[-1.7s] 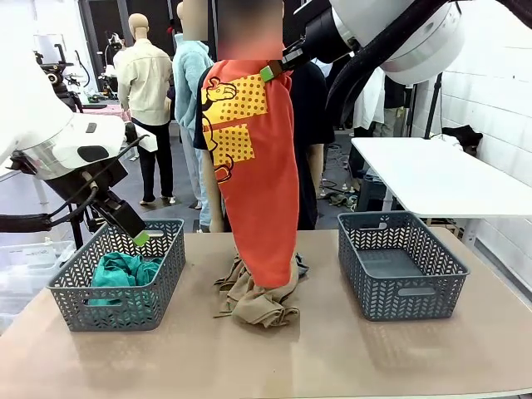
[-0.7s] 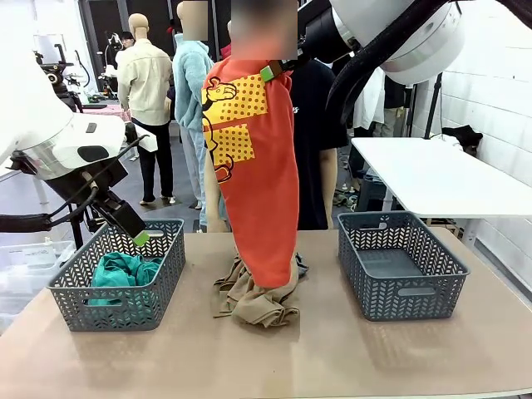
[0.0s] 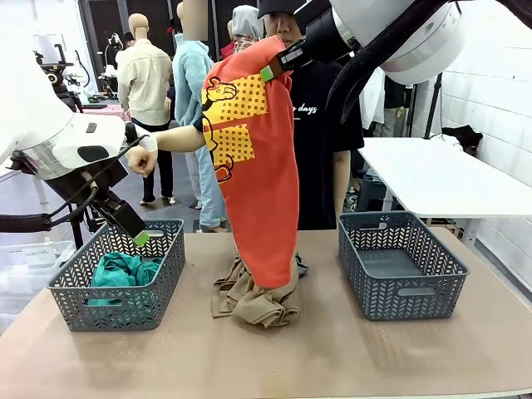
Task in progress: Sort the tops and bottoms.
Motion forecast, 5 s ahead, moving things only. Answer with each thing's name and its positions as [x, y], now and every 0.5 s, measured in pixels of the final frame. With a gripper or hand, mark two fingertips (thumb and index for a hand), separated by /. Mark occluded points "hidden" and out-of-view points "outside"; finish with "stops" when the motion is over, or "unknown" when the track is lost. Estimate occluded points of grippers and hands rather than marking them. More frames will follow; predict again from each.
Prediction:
red sweatshirt with yellow print: [255, 154] [255, 154] [255, 154] [255, 154] [255, 154] [255, 154] [254, 152] [192, 126] [163, 117] [156, 128] [134, 157]
hand on the left: [145, 175]/[137, 172] [142, 185]/[134, 194] [140, 194]/[133, 212] [138, 193]/[130, 210] [133, 189]/[124, 204] [130, 186]/[122, 204] [131, 183]/[124, 201] [125, 181]/[119, 200] [123, 180]/[117, 199] [125, 180]/[121, 198] [130, 180]/[124, 198]
robot's left gripper: [143, 241]/[118, 222] [143, 241]/[118, 222] [143, 241]/[118, 222] [143, 241]/[118, 222] [143, 241]/[118, 222] [143, 241]/[118, 222] [143, 239]/[118, 220] [113, 226]/[86, 205] stops
robot's right gripper: [269, 74]/[264, 76] [269, 74]/[264, 76] [269, 74]/[264, 76] [269, 74]/[264, 76] [269, 74]/[264, 76] [269, 74]/[264, 76] [268, 74]/[264, 76] [212, 35]/[207, 37] [175, 43]/[170, 45] [177, 38]/[172, 39] [146, 69]/[142, 71]

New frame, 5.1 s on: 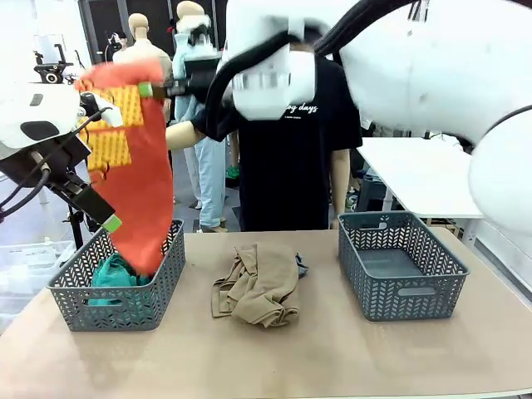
red sweatshirt with yellow print: [129, 163] [128, 214] [126, 240] [125, 249] [125, 255] stops
hand on the left: [131, 180]/[125, 198] [231, 219]/[224, 228] [235, 240]/[230, 250] stops
robot's right gripper: [145, 88]/[141, 89] [144, 174]/[141, 175] [143, 221]/[140, 221] [150, 207]/[138, 208] [165, 157]/[145, 157] [161, 180]/[143, 180] [161, 176]/[142, 177] [161, 176]/[142, 177] [208, 158]/[187, 159] [273, 162]/[245, 161] [323, 171]/[291, 168]

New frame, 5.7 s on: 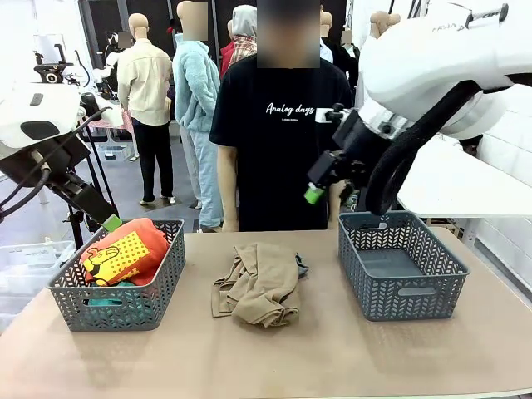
robot's left gripper: [115, 226]/[88, 205] [121, 232]/[95, 210] [177, 245]/[151, 228] [225, 246]/[198, 230] [232, 249]/[202, 237] [271, 271]/[241, 261] [281, 272]/[251, 262] [273, 265]/[242, 259] [272, 280]/[243, 275] [280, 286]/[253, 282] [272, 283]/[260, 281]
robot's right gripper: [342, 201]/[310, 200] [379, 179]/[344, 175] stops

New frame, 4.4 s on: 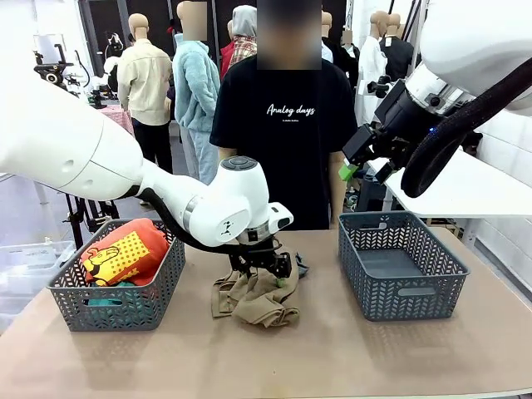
khaki trousers: [258, 288] [258, 288] [258, 288] [254, 268] [250, 248] [245, 229] stops
hand on the left: [237, 240]/[232, 250] [237, 240]/[232, 250] [237, 240]/[232, 250] [237, 240]/[232, 250] [237, 240]/[232, 250] [237, 240]/[232, 250] [237, 240]/[232, 250] [230, 235]/[223, 244] [166, 178]/[157, 187] [128, 165]/[120, 180] [134, 181]/[126, 200]
hand on the right: [331, 233]/[335, 243] [330, 233]/[334, 243] [329, 233]/[333, 243] [329, 233]/[333, 243] [329, 233]/[333, 243] [330, 233]/[334, 243] [330, 233]/[334, 243] [331, 233]/[335, 243] [334, 232]/[338, 242] [340, 230]/[344, 240] [343, 228]/[347, 238]
robot's left gripper: [280, 285]/[251, 280] [274, 285]/[259, 282] [266, 279]/[262, 278] [252, 248]/[248, 247] [244, 184]/[240, 183] [239, 135]/[234, 133] [244, 142]/[239, 141] stops

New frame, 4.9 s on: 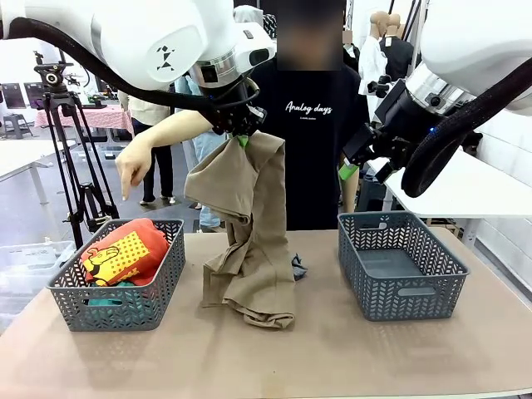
khaki trousers: [247, 229] [247, 229] [245, 222] [204, 170] [156, 155] [108, 140] [93, 176] [104, 217] [109, 231] [111, 239] [113, 247]
hand on the left: [133, 181]/[125, 199] [137, 182]/[130, 201] [137, 182]/[131, 201] [136, 180]/[131, 199] [167, 187]/[162, 202] [198, 195]/[193, 206] [244, 216]/[241, 224] [253, 230]/[248, 238] [252, 226]/[248, 233] [252, 218]/[248, 224] [252, 218]/[249, 224]
hand on the right: [343, 228]/[347, 238] [343, 228]/[347, 238] [343, 228]/[347, 238] [343, 228]/[347, 238] [343, 228]/[347, 238] [343, 228]/[347, 238] [343, 228]/[347, 238] [343, 228]/[347, 238] [342, 223]/[346, 233] [340, 217]/[344, 227] [340, 217]/[343, 227]
robot's left gripper: [244, 142]/[239, 141] [244, 142]/[239, 141] [241, 127]/[236, 126] [176, 56]/[171, 54] outside outside [75, 76]/[68, 74] [107, 160]/[101, 159] [106, 150]/[100, 148] [101, 186]/[95, 185] [109, 208]/[104, 208]

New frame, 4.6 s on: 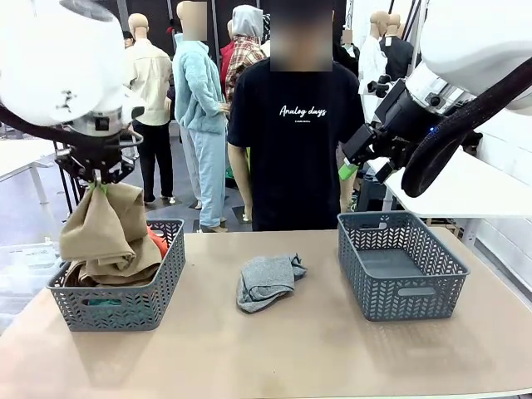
khaki trousers: [111, 241] [113, 249] [114, 256] stops
hand on the left: [252, 216]/[249, 222] [252, 218]/[249, 224] [252, 220]/[250, 226] [253, 222]/[251, 229] [252, 225]/[249, 234] [252, 226]/[248, 234] [251, 226]/[247, 234] [249, 229]/[245, 237] stops
robot's left gripper: [103, 193]/[97, 192] [111, 211]/[106, 211] [122, 237]/[117, 237] [134, 250]/[129, 251] [134, 245]/[119, 248] [149, 225]/[115, 228] [155, 220]/[113, 223] stops

